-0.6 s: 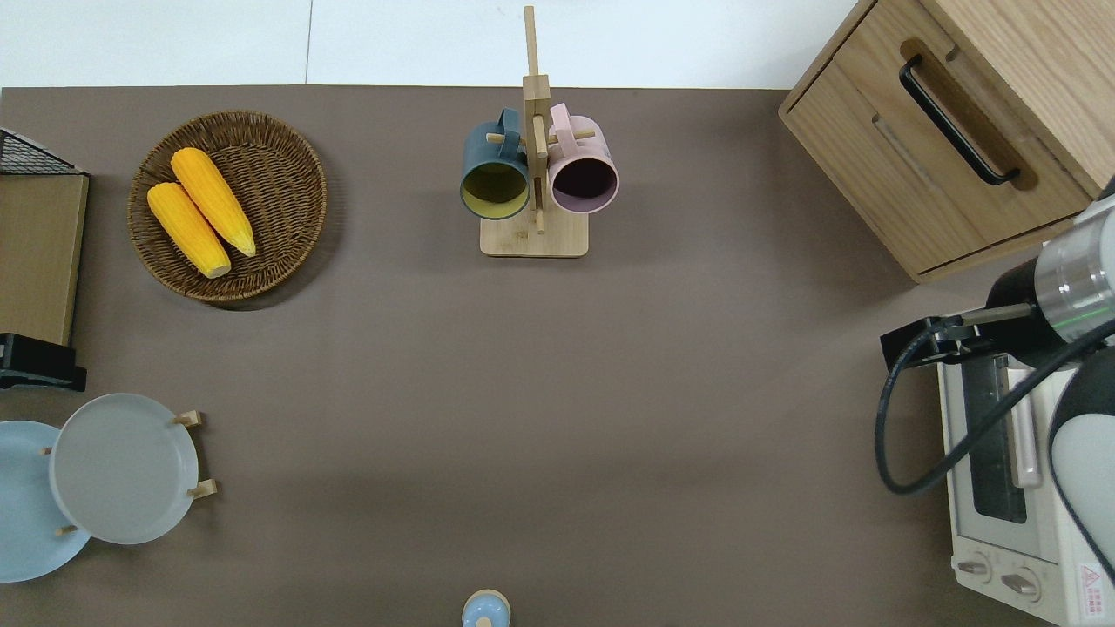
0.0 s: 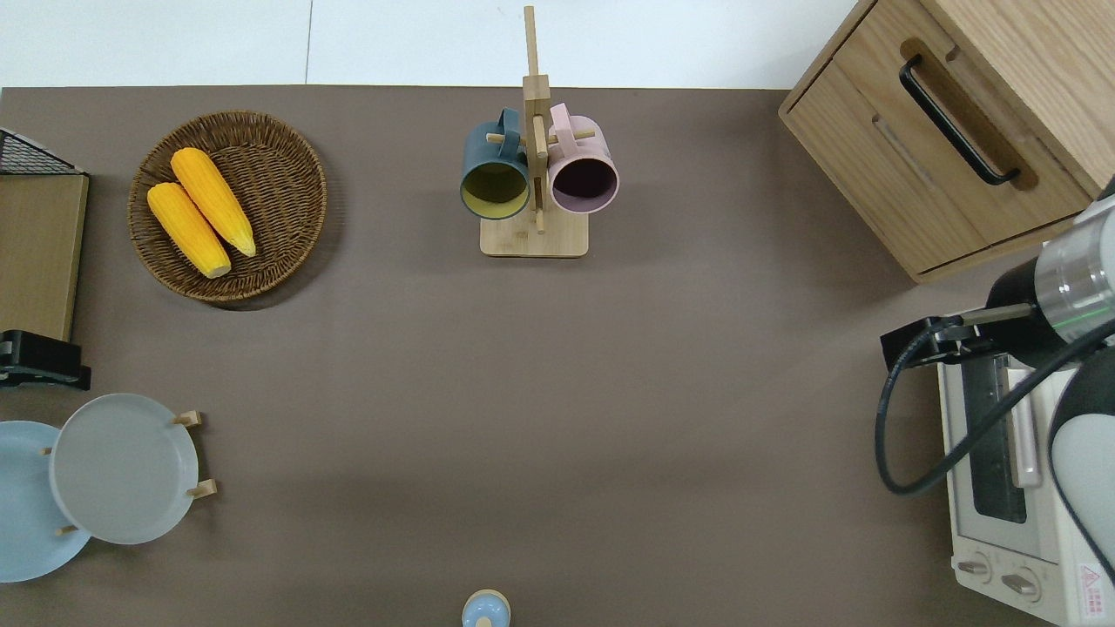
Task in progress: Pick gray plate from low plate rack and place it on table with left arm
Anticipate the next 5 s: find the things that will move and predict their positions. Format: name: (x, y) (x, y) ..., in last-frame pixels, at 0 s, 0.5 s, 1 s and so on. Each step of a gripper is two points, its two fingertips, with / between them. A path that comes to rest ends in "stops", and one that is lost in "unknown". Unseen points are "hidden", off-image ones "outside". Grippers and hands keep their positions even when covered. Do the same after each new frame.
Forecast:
gray plate: (124, 468) (124, 468) (124, 468) (124, 468) (124, 468) (124, 468) (116, 468) (101, 468) (145, 459) (227, 448) (283, 445)
left gripper: (87, 374)/(91, 378) (98, 403)/(95, 403) (108, 431)/(100, 428) (111, 450)/(98, 446) (99, 453)/(83, 451) (85, 456)/(74, 455) (71, 455)/(63, 456) (51, 456)/(44, 458) (87, 450)/(81, 452) (170, 442)/(166, 443) (232, 441)/(228, 443)

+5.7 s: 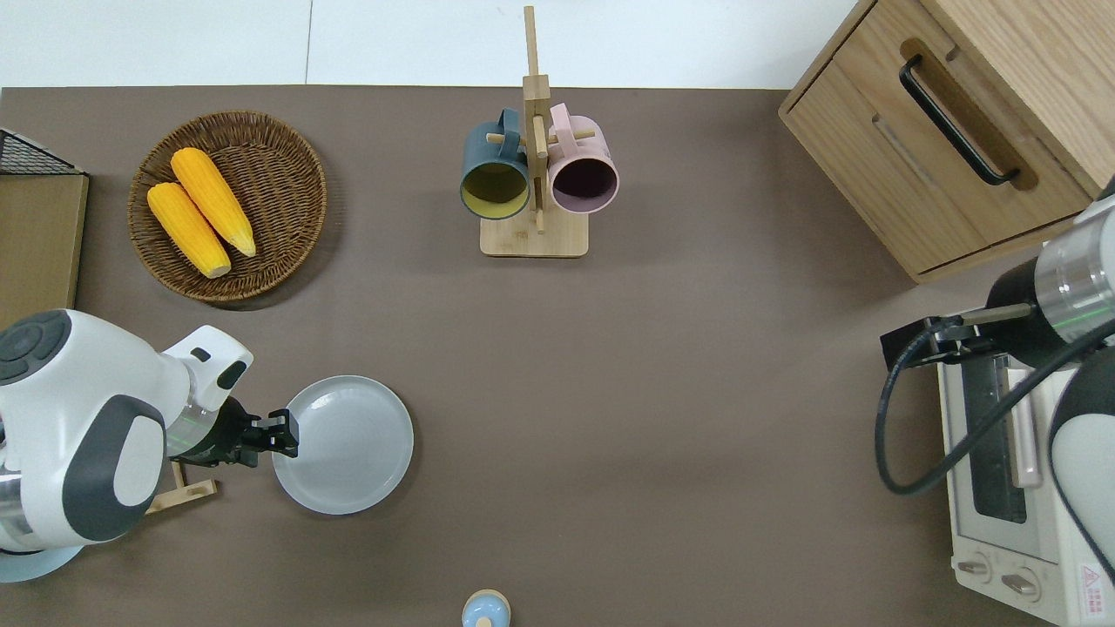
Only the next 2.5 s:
left gripper: (296, 442)/(293, 444) (272, 413)/(273, 416) (226, 383)/(229, 386) (165, 365)/(169, 369) (143, 374)/(147, 377) (122, 383)/(125, 386)

